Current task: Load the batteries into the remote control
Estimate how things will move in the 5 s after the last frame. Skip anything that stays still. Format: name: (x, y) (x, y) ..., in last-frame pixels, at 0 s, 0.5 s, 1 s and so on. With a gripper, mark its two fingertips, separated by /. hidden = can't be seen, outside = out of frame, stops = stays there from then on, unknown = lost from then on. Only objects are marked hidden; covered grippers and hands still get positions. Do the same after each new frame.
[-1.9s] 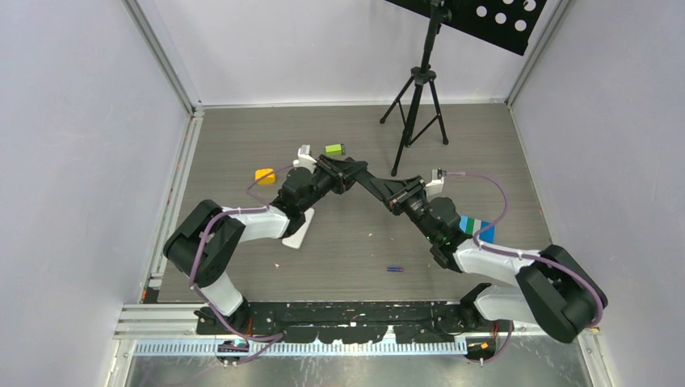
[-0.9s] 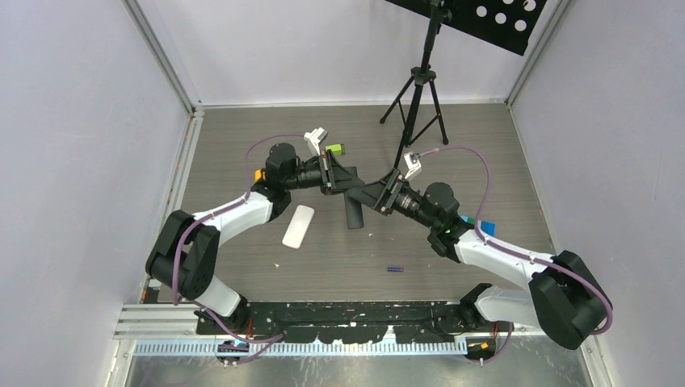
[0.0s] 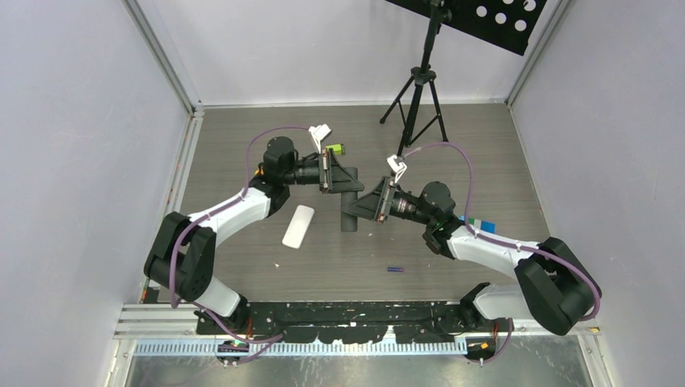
black remote control: (349, 199) (364, 199) (404, 204) (435, 215) (434, 213) stops
white remote control: (298, 227) (298, 227) (298, 227) (298, 227) (298, 227) (299, 226) (301, 226) (311, 225) (332, 215) (343, 208) (342, 198)
white battery cover: (293, 241) (293, 241) (293, 241) (293, 241) (294, 240) (297, 240) (299, 240) (311, 239) (331, 229) (343, 223) (344, 215)
robot's left gripper: (363, 187)/(363, 187) (358, 184)/(361, 182) (276, 180)/(302, 172) (265, 197)/(292, 189) (274, 208)/(300, 199) (279, 219)/(306, 212) (293, 227)/(319, 228) (300, 228)/(317, 228) (328, 217)/(344, 213) (340, 214)/(354, 207) (336, 205)/(355, 192)
robot's right gripper: (342, 208)/(344, 208) (345, 206)/(345, 206) (406, 212)/(409, 213) (436, 220)/(440, 221) (432, 217)/(440, 219) (412, 209)/(428, 212) (403, 211)/(419, 215) (382, 213)/(394, 217) (346, 223)/(362, 227) (338, 221)/(347, 224) (341, 214)/(345, 215)

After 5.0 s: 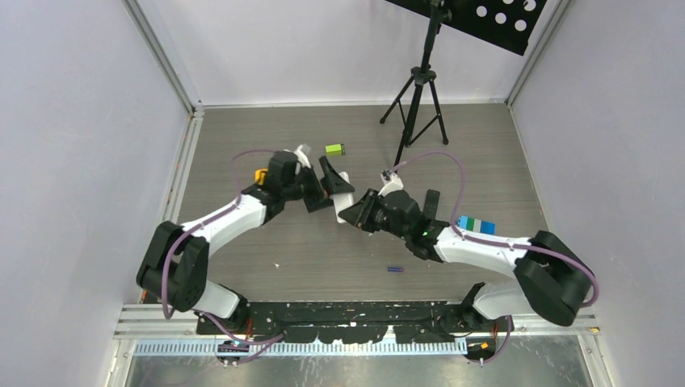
white remote control: (341, 198) (338, 172) (335, 168) (334, 168) (331, 167) (327, 166) (325, 165) (324, 166) (321, 172) (317, 181) (319, 186)
white battery cover: (344, 215) (341, 193) (339, 190) (339, 190) (337, 188) (335, 185) (334, 184) (333, 185) (336, 192) (342, 203) (371, 225)
robot's left gripper: (335, 202)/(353, 188) (339, 173)/(347, 167) (343, 167)/(344, 166) (341, 164)/(342, 162) (339, 165)/(340, 163) (332, 163)/(334, 161) (329, 163)/(331, 161) (327, 163)/(329, 161) (325, 167)/(327, 166) (321, 179)/(324, 178) (324, 186)/(327, 186)
robot's right gripper: (341, 213)/(345, 214) (337, 191)/(339, 192) (335, 188)/(335, 189) (332, 183)/(332, 184) (332, 187)/(332, 188) (331, 182)/(334, 189) (333, 185)/(334, 189) (334, 188)/(334, 192) (334, 192)/(334, 192) (340, 198)/(340, 198) (373, 225)/(376, 228)

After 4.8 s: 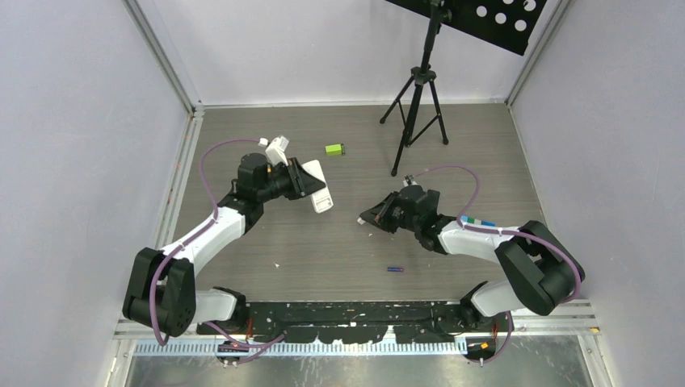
white remote control: (317, 186) (321, 185) (326, 170) (331, 168) (336, 167) (339, 182) (337, 196) (334, 195) (327, 188) (319, 183) (311, 179)
white battery cover: (365, 220) (378, 231) (380, 233) (380, 233) (380, 233) (380, 233) (380, 233) (380, 233) hidden hidden hidden
robot's left gripper: (321, 184)/(324, 184) (326, 183)/(329, 183) (332, 167)/(333, 166) (336, 166)/(337, 165) (341, 169)/(341, 167) (343, 181)/(344, 178) (345, 193)/(345, 192) (341, 194)/(343, 194) (336, 179)/(338, 180) (327, 174)/(329, 175) (316, 173)/(319, 173)
robot's right gripper: (362, 215)/(362, 215) (368, 216)/(383, 227) (334, 201)/(344, 205) (331, 185)/(333, 187) (338, 182)/(338, 182) (346, 197)/(346, 196) (346, 212)/(346, 211) (358, 208)/(369, 209) (381, 238)/(397, 241) (382, 263)/(400, 256) (381, 267)/(398, 258)

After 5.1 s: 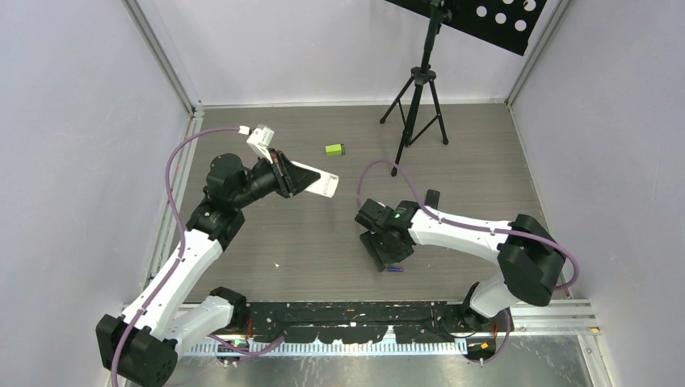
blue and purple battery: (395, 269) (396, 271) (399, 263) (401, 255) (401, 254) hidden (338, 168) (331, 164) stops
robot's left gripper: (315, 172)/(318, 173) (309, 173)/(313, 174) (309, 173)/(313, 173) (310, 172)/(313, 173) (313, 172)/(316, 172) (313, 173)/(315, 172) (314, 164)/(314, 163) stops
robot's right gripper: (382, 268)/(398, 260) (390, 271)/(400, 265) (397, 259)/(399, 258) (397, 256)/(410, 254) (403, 241)/(405, 241) (357, 178)/(358, 178) (335, 163)/(337, 163) (332, 165)/(336, 164) (326, 164)/(334, 163) (330, 159)/(333, 159) (326, 160)/(337, 158)

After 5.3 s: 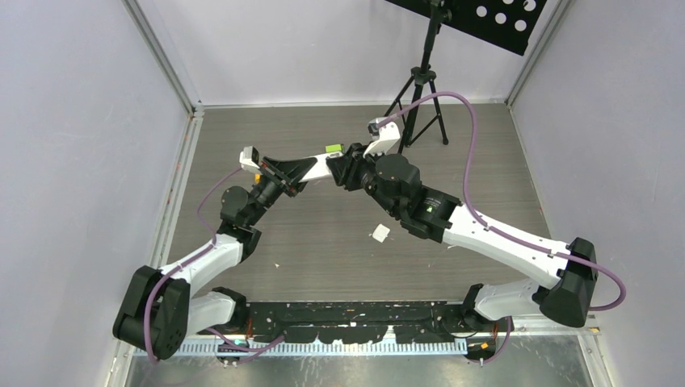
robot's right gripper: (329, 160)/(338, 159) (330, 164)/(334, 163) (334, 153)/(338, 152) (332, 151)/(338, 150) (333, 152)/(339, 151) (331, 156)/(339, 154) (332, 153)/(336, 152) (336, 155)/(342, 155) (333, 161)/(354, 171) (320, 152)/(332, 172) (324, 142)/(331, 161)

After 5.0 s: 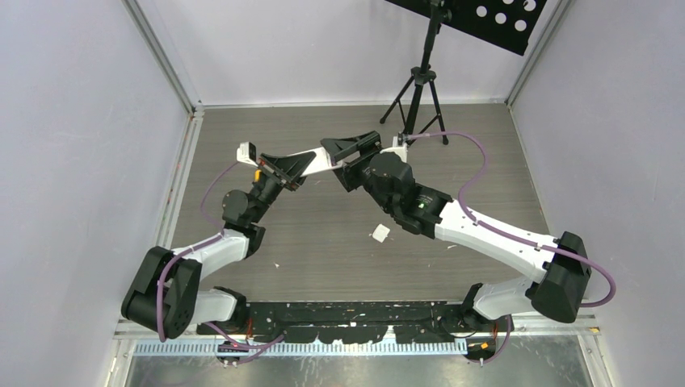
white remote control: (314, 161) (314, 161) (314, 160) (314, 161) (318, 163) (317, 164) (318, 164) (320, 166) (309, 180) (309, 187) (310, 193)
blue and purple battery: (331, 157) (331, 158) (331, 157) (331, 157) (334, 159) (334, 159) (335, 160) (336, 162) (326, 180) (325, 189) (325, 197)
robot's left gripper: (315, 153)/(313, 152) (315, 155)/(313, 153) (314, 154)/(313, 153) (315, 154)/(313, 152) (317, 156)/(316, 155) (317, 156)/(316, 155) (318, 157)/(316, 155) (319, 158)/(317, 157) (310, 174)/(311, 172) (311, 189)/(313, 188) (313, 193)/(315, 192)
robot's right gripper: (323, 142)/(330, 161) (328, 145)/(332, 159) (328, 146)/(332, 157) (328, 144)/(331, 157) (337, 142)/(341, 157) (331, 146)/(335, 155) (330, 152)/(333, 157) (331, 151)/(340, 163) (350, 149)/(365, 157) (354, 165)/(365, 167) (346, 154)/(359, 155)

